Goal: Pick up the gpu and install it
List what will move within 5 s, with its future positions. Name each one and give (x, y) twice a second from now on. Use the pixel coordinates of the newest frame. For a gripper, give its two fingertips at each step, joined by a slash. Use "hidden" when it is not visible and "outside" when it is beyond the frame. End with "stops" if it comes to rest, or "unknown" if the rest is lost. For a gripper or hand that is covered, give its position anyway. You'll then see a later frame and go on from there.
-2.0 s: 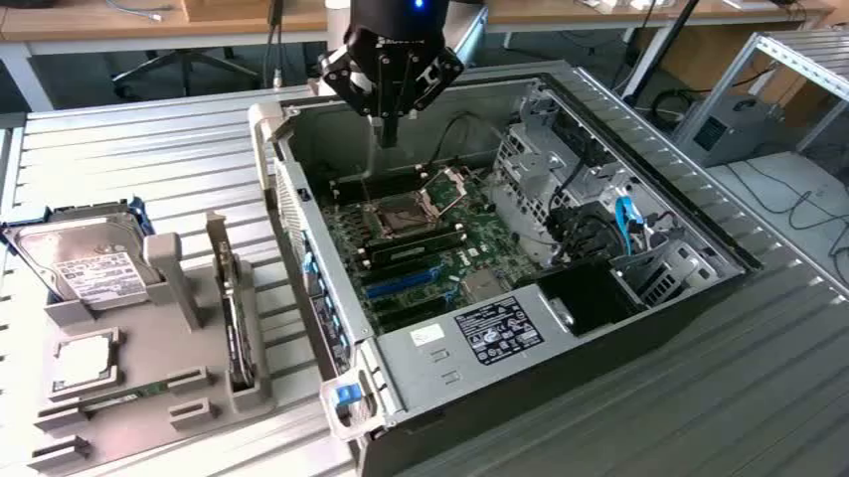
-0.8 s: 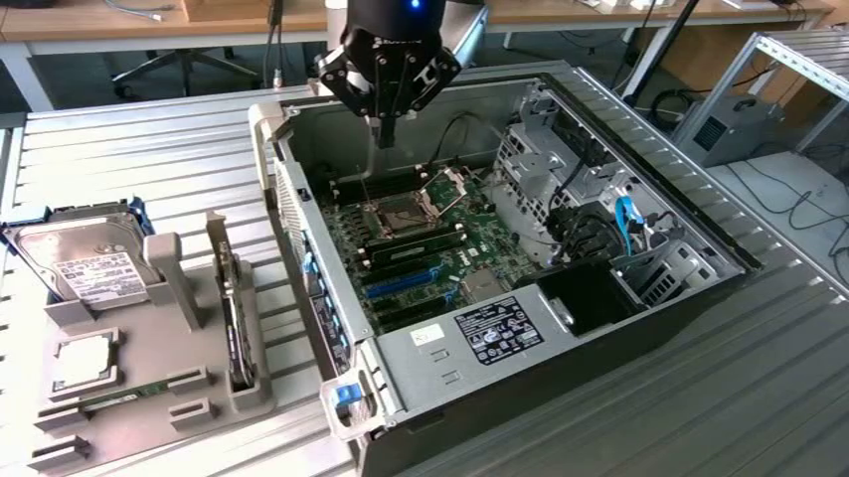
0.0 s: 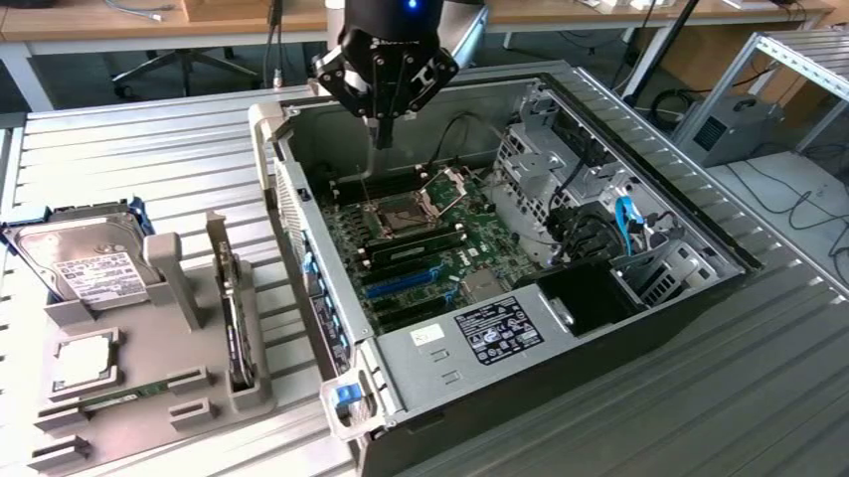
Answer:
gripper: (382, 142)/(382, 142) (376, 143)/(375, 143) (374, 144)/(374, 144) (372, 144)/(372, 144) (371, 145)/(370, 145) (368, 145)/(368, 145) stops

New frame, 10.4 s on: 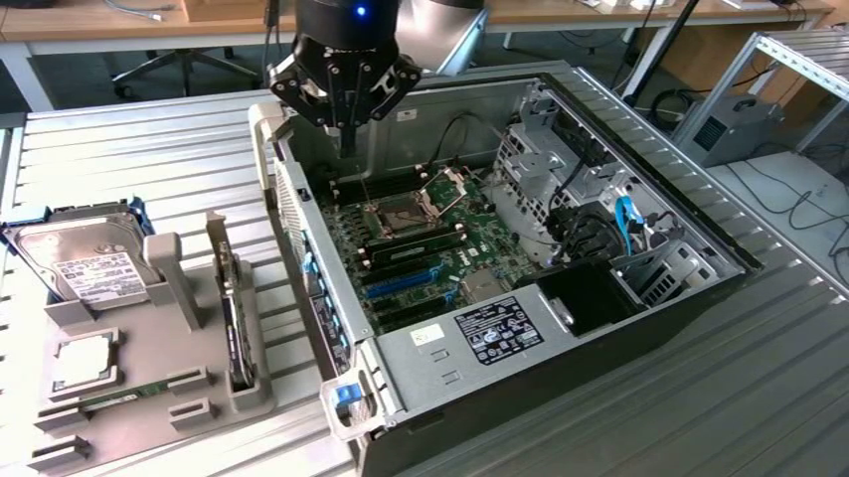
gripper: (347, 151)/(346, 151) (343, 152)/(342, 152) (339, 153)/(339, 153) (337, 153)/(337, 153) (335, 154)/(335, 154) (334, 154)/(333, 154) (332, 155)/(331, 155) (330, 155)/(329, 155) stops

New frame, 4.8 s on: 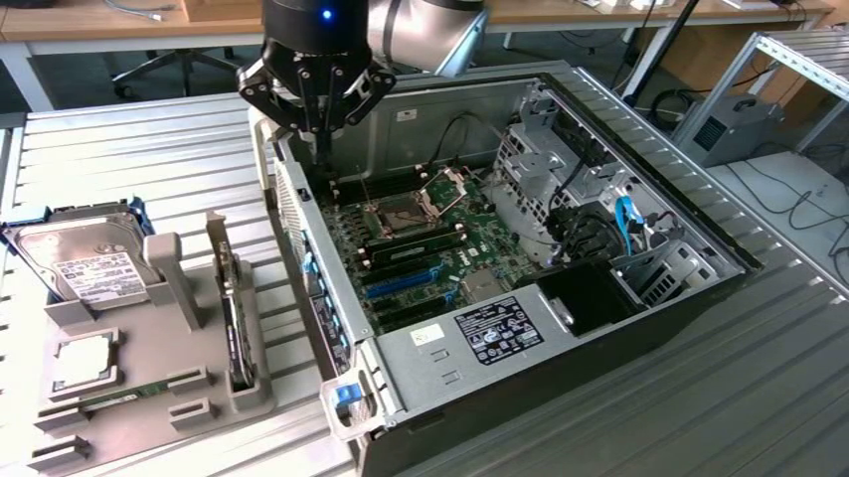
gripper: (324, 156)/(323, 157) (322, 157)/(321, 157) (320, 157)/(319, 157) (318, 158)/(317, 158) (314, 159)/(313, 159) (309, 160)/(308, 160) (305, 161)/(305, 161) (302, 162)/(301, 162) (298, 162)/(297, 162) (293, 164)/(293, 164) (291, 164)/(290, 164)

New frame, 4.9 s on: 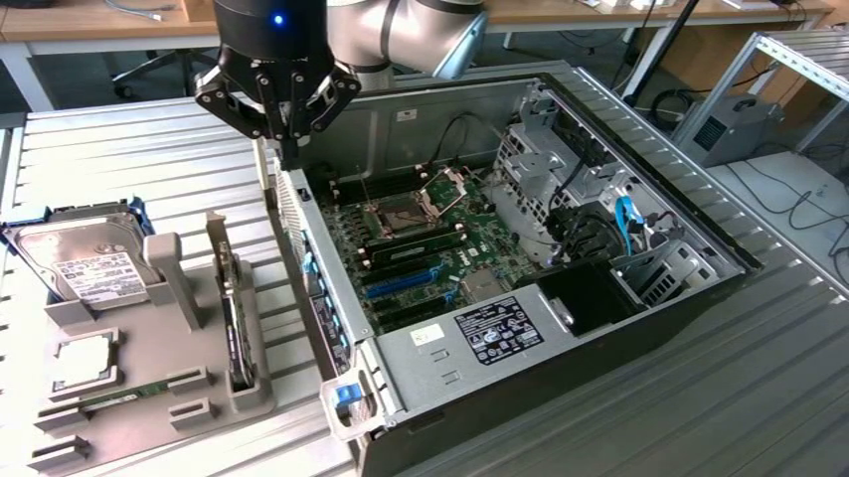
gripper: (291, 164)/(291, 164) (288, 165)/(288, 165) (286, 165)/(285, 165) (283, 166)/(282, 166) (280, 167)/(279, 167) (276, 167)/(276, 168) (273, 168)/(272, 168) (269, 169)/(268, 169) (266, 170)/(265, 170) (262, 171)/(262, 171) (257, 172)/(256, 172)

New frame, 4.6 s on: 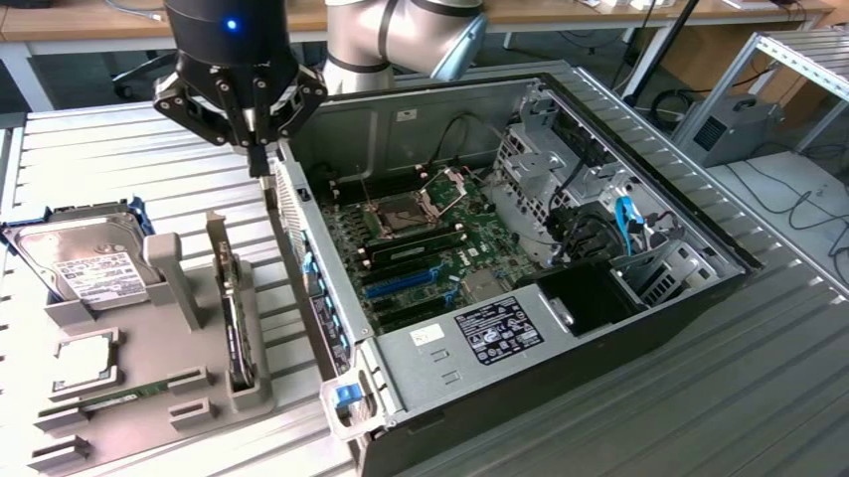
gripper: (262, 171)/(261, 171) (256, 172)/(255, 172) (252, 173)/(251, 173) (247, 174)/(246, 174) (242, 175)/(242, 175) (238, 176)/(237, 176) (234, 177)/(233, 177) (229, 178)/(229, 178) (225, 179)/(224, 179) (220, 180)/(220, 180) (216, 181)/(215, 181)

